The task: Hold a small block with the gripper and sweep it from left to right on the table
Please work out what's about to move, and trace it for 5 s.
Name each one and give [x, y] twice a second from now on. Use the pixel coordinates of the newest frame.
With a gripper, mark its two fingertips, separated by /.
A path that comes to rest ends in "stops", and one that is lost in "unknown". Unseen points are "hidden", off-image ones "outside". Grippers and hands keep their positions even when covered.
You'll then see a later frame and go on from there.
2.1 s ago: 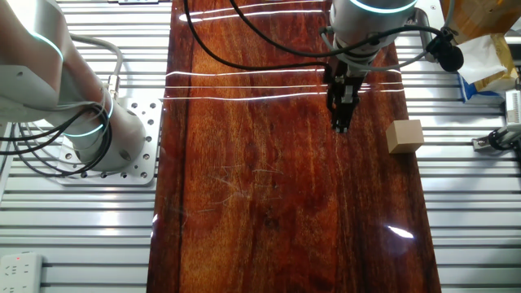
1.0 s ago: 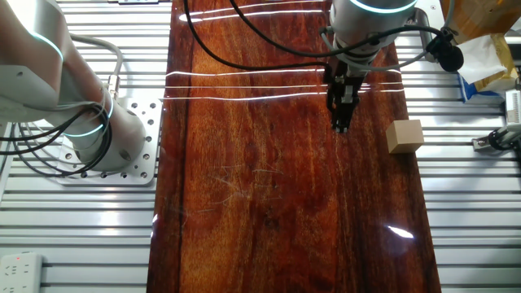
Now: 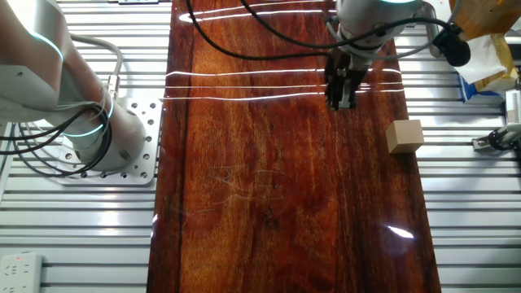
gripper: [330, 102]/[330, 110] [331, 108]/[331, 108] [363, 121]/[363, 121] [401, 124]/[402, 130] [402, 126]/[405, 142] [408, 122]/[410, 138] [407, 118]/[409, 139] [406, 113]/[411, 152] [402, 117]/[407, 156] [399, 121]/[404, 159] [399, 124]/[403, 158]

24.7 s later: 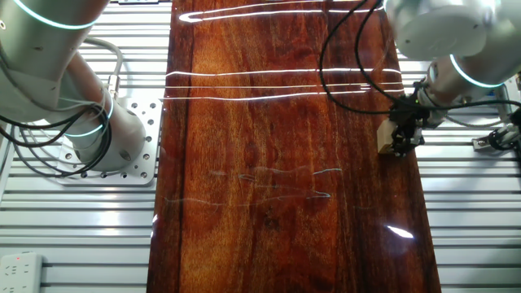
small wooden block: [396, 136] [393, 136] [393, 137] [393, 136] [391, 136] [392, 135] [391, 136] [377, 139] [370, 140] [372, 138] [374, 137]
gripper: [388, 131]/[390, 152] [386, 131]/[387, 152] [386, 131]/[387, 152] [385, 131]/[387, 152] [385, 131]/[387, 152] [387, 131]/[387, 152] [384, 129]/[385, 150] [363, 135]/[365, 155] [366, 134]/[368, 155] [365, 135]/[367, 155] [372, 130]/[374, 151]

